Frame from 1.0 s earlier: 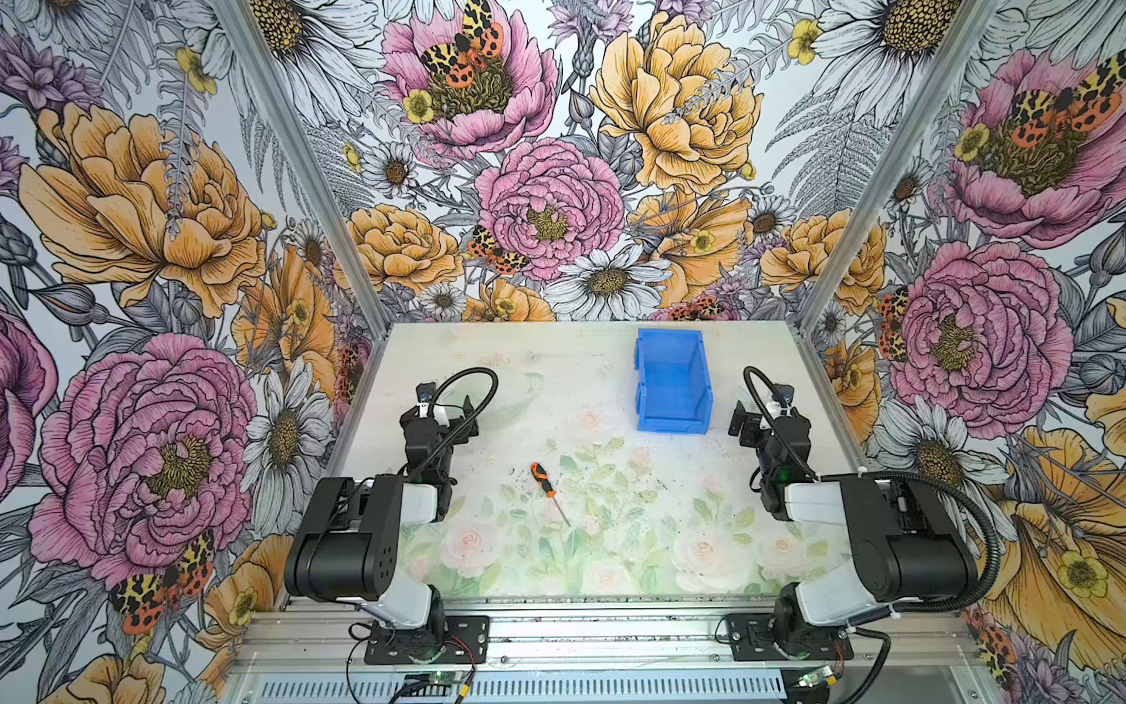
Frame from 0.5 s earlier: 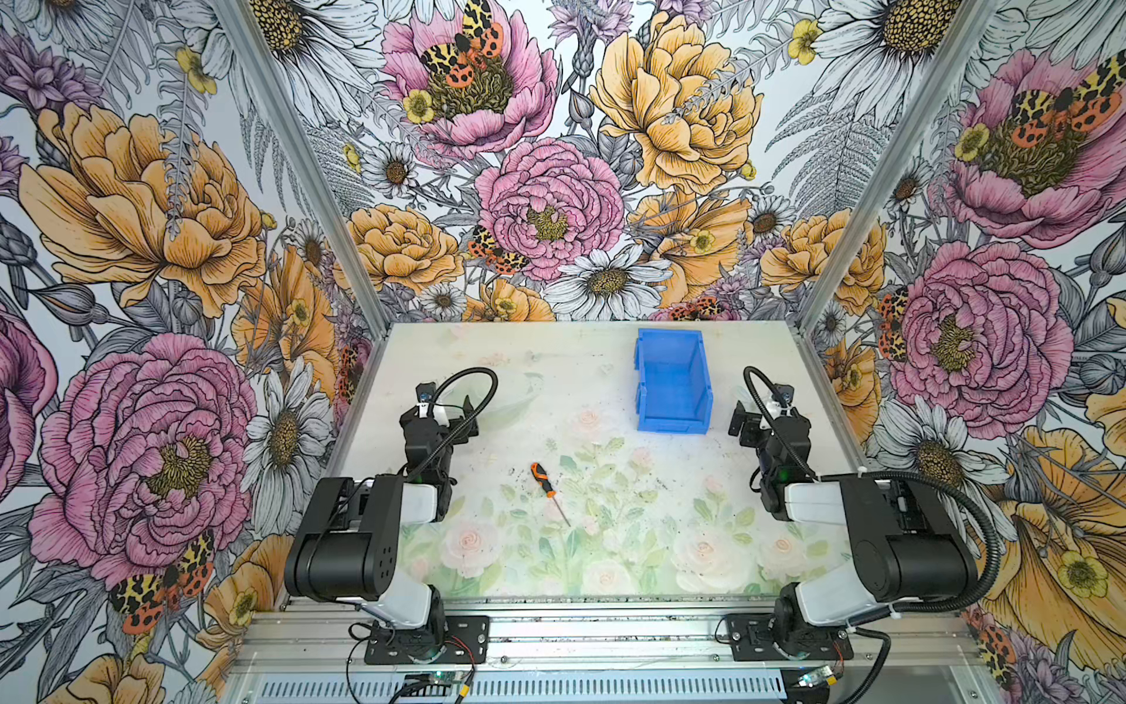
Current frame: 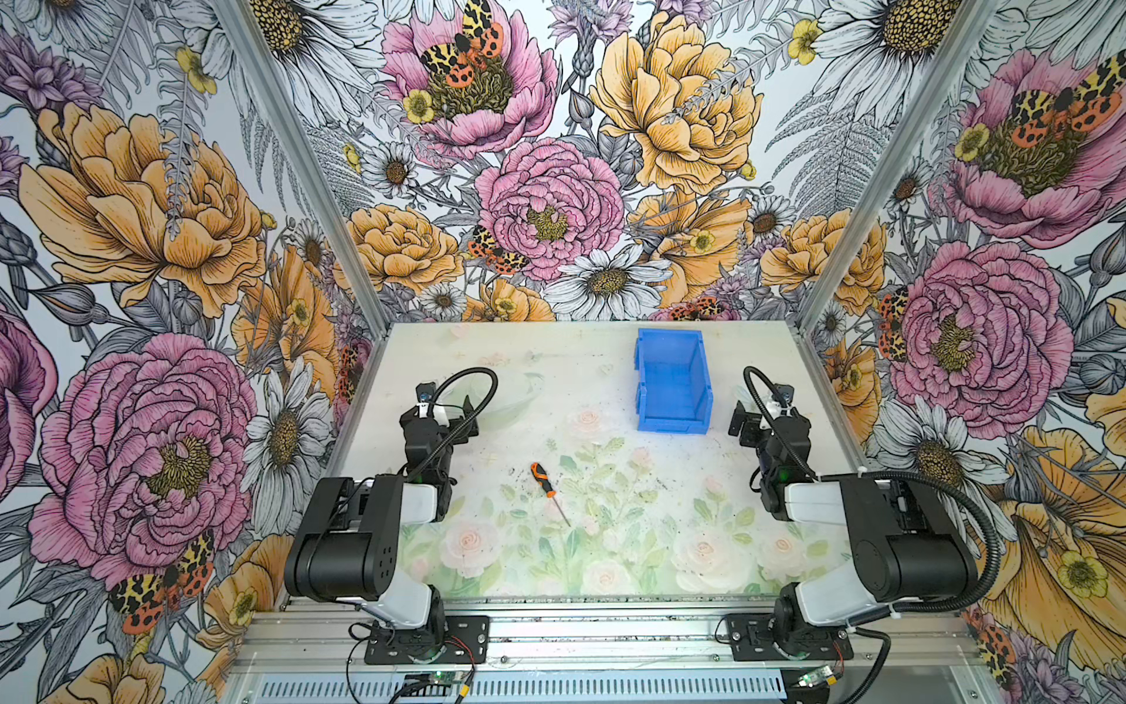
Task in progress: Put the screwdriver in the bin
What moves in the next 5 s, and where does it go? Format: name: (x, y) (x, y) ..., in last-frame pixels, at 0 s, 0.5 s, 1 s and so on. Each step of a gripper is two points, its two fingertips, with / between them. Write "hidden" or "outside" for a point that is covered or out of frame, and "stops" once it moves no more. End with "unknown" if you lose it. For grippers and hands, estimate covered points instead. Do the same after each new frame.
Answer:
orange and black screwdriver: (549, 489) (549, 489) (549, 489) (549, 489) (549, 489) (549, 489) (549, 489) (549, 489) (551, 488) (570, 460) (617, 414)
left gripper: (433, 421)/(468, 421) (433, 420)/(468, 420) (434, 416)/(468, 419) (444, 415)/(474, 424) (450, 419)/(479, 430) (449, 421)/(475, 433) (445, 422)/(470, 433) (444, 423)/(469, 435) (445, 424)/(470, 436) (469, 419)/(488, 435) (535, 412)/(538, 434)
right gripper: (734, 428)/(767, 428) (735, 427)/(768, 428) (741, 423)/(773, 426) (731, 417)/(759, 423) (643, 433)/(667, 429) (554, 461)/(579, 449) (540, 478)/(564, 464) (535, 486)/(557, 473) (539, 484)/(555, 473) (558, 456)/(573, 448) (606, 410)/(622, 405)

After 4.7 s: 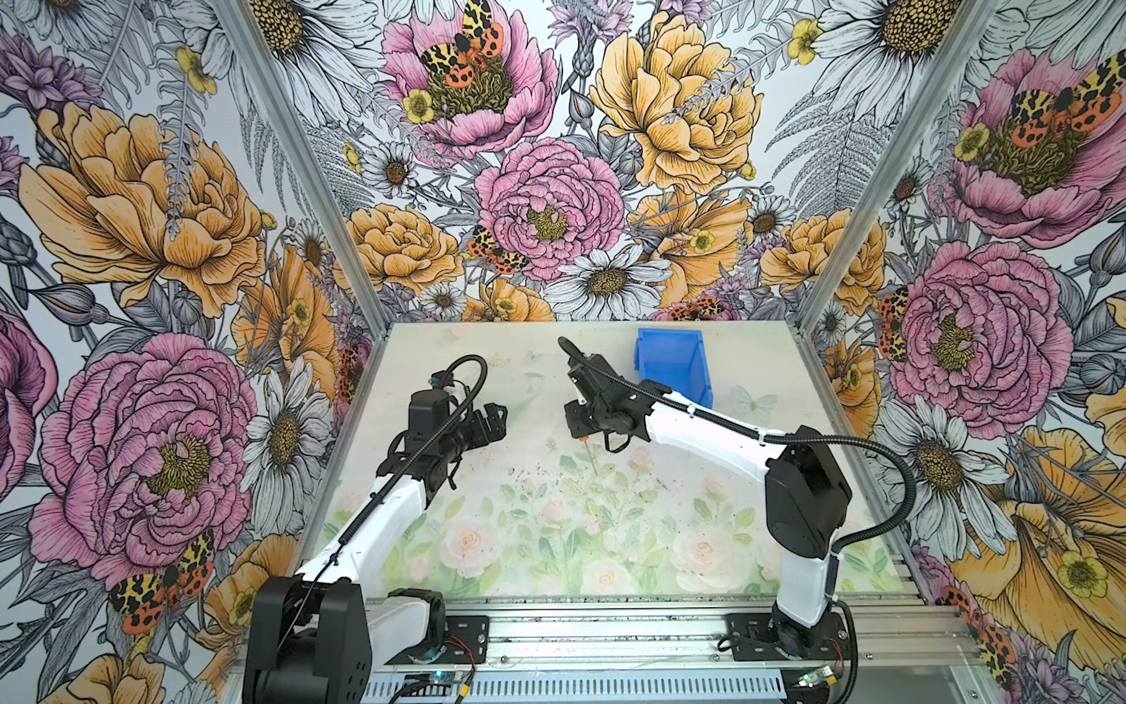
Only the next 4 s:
orange and black screwdriver: (586, 436) (644, 395) (665, 381) (663, 385) (659, 390) stops
left gripper: (489, 414)/(503, 433) (576, 410)/(569, 435) (613, 404)/(596, 433) (617, 398)/(598, 426) (576, 400)/(572, 421) (478, 415)/(507, 422) (436, 431)/(472, 431) stops
right gripper: (574, 433)/(589, 426) (634, 390)/(650, 387) (659, 370)/(677, 368) (661, 364)/(682, 364) (677, 368)/(701, 369) (716, 397)/(744, 401) (740, 437)/(771, 441) (734, 428)/(767, 429) (734, 429)/(767, 429)

